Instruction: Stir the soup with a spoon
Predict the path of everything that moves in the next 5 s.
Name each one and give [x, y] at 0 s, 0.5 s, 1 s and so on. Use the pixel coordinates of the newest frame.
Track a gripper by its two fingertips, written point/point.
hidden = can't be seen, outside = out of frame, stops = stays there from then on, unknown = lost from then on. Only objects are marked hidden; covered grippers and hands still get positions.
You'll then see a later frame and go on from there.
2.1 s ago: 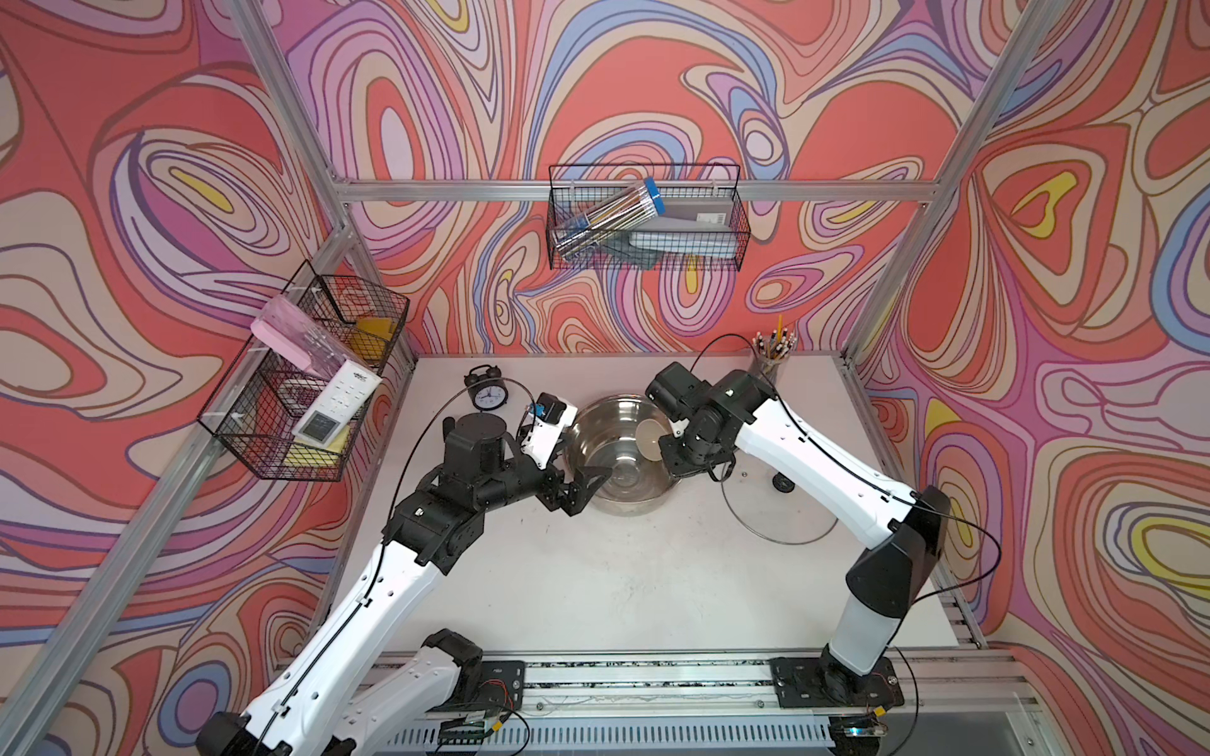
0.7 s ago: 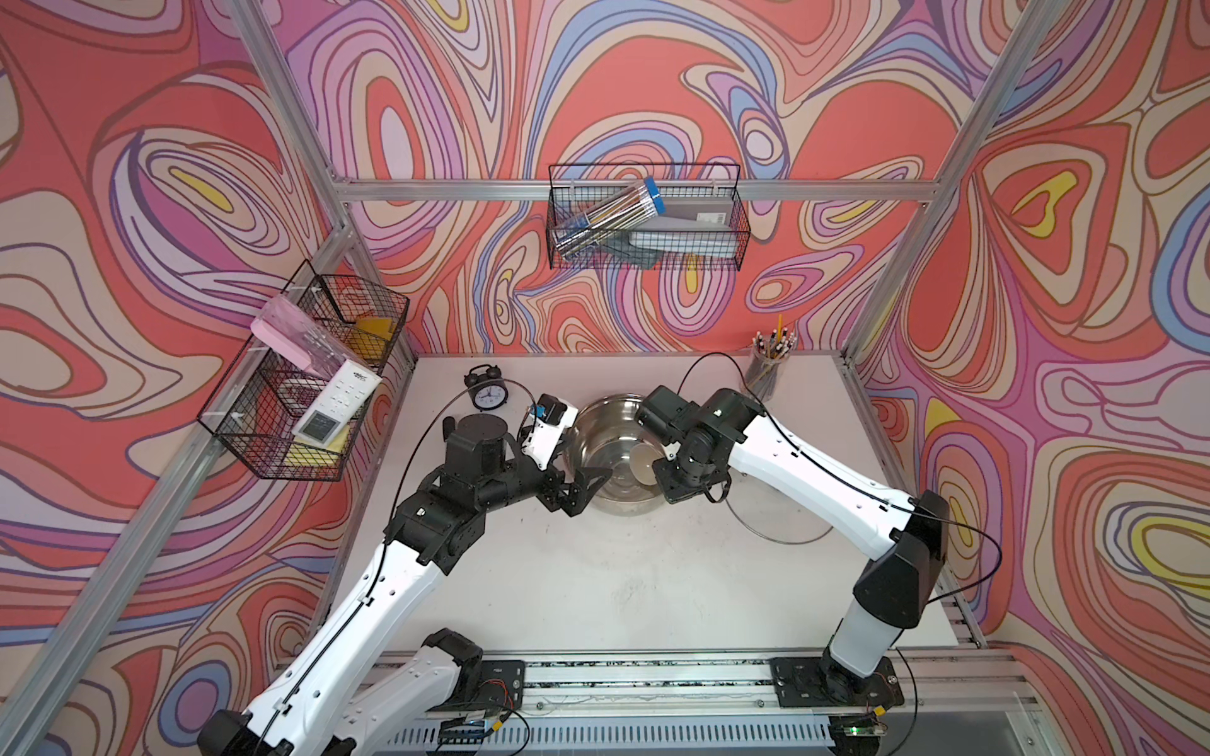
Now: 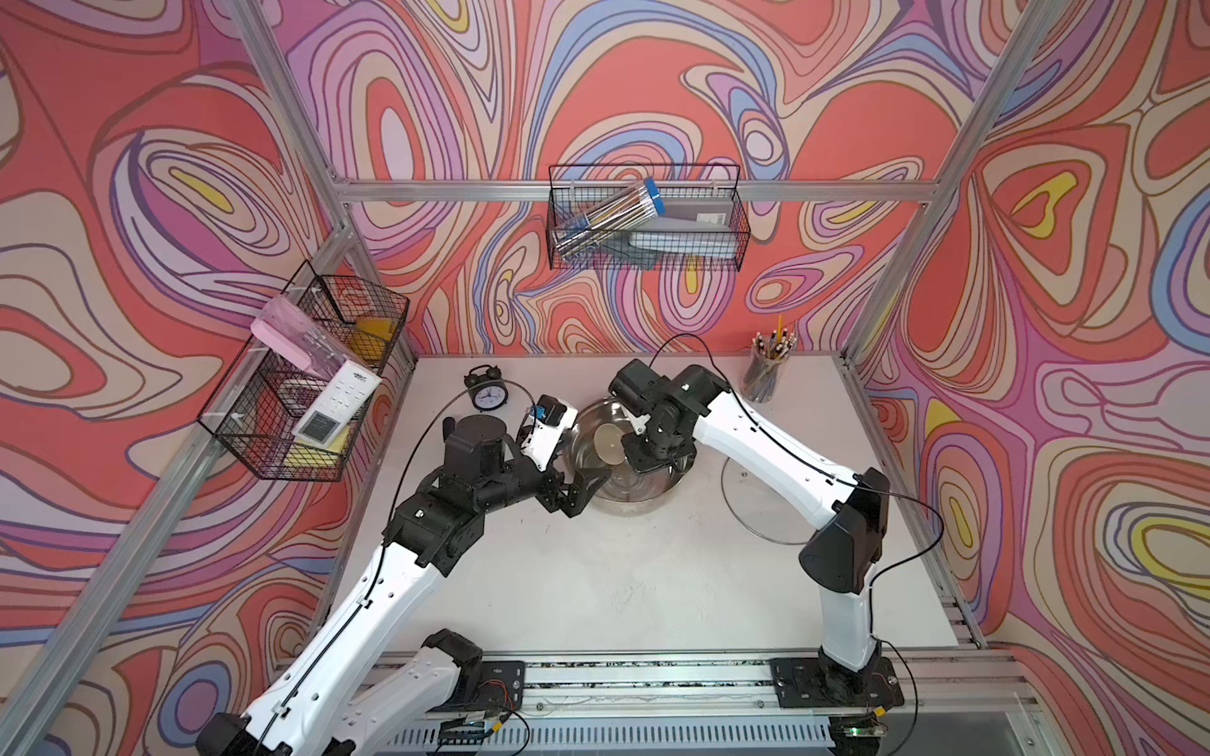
wooden spoon: [622, 452] [628, 475] [659, 451] [628, 453] [628, 484] [665, 467] [631, 449] [616, 469] [645, 480] [641, 446] [626, 473]
robot's right gripper: [643, 466]/[648, 464] [655, 495]/[660, 493] [685, 471]/[689, 469] [647, 462]/[651, 461] [652, 499]/[656, 497] [686, 485]/[691, 483] [649, 457]/[652, 456] [637, 493]/[641, 491] [679, 497]/[683, 495] [660, 461]/[664, 460] [632, 490]/[636, 488]

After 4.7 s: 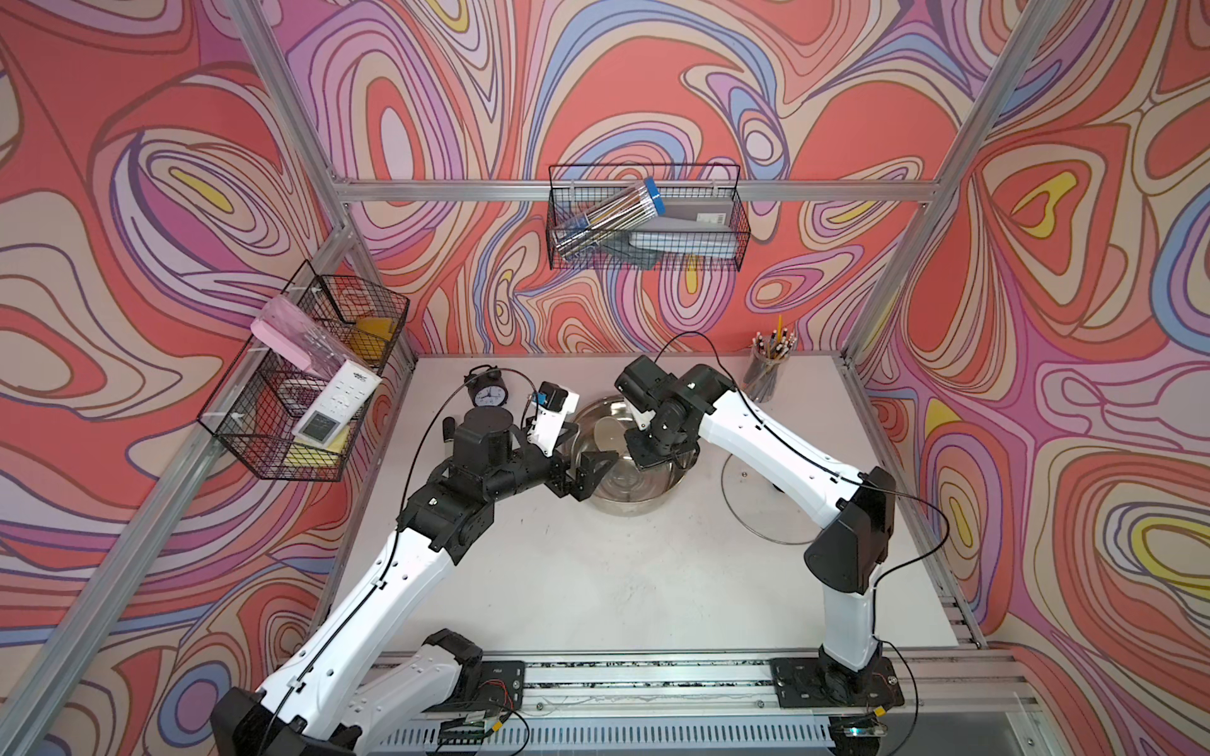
wooden spoon: [622, 444] [628, 488] [636, 461] [634, 451] [607, 472] [599, 452] [562, 492] [527, 542] [531, 558] stops
robot's left gripper: [580, 428]/[616, 454] [579, 428]/[616, 454] [581, 428]/[618, 454] [579, 428]/[616, 454] [564, 434]/[603, 462] [548, 424]/[591, 448] [523, 420]/[569, 445] [517, 451]/[561, 470] [515, 454]/[561, 468] [478, 447]/[534, 451] [451, 465]/[500, 462]
robot's right gripper: [644, 461]/[648, 459] [651, 501]/[655, 499] [693, 479]/[697, 478] [652, 457]/[656, 456] [639, 496]/[643, 495] [647, 469]/[651, 468] [567, 545]/[570, 544] [533, 548]/[538, 547] [569, 553]/[600, 542] [662, 454]/[715, 441] [762, 433]/[810, 441]

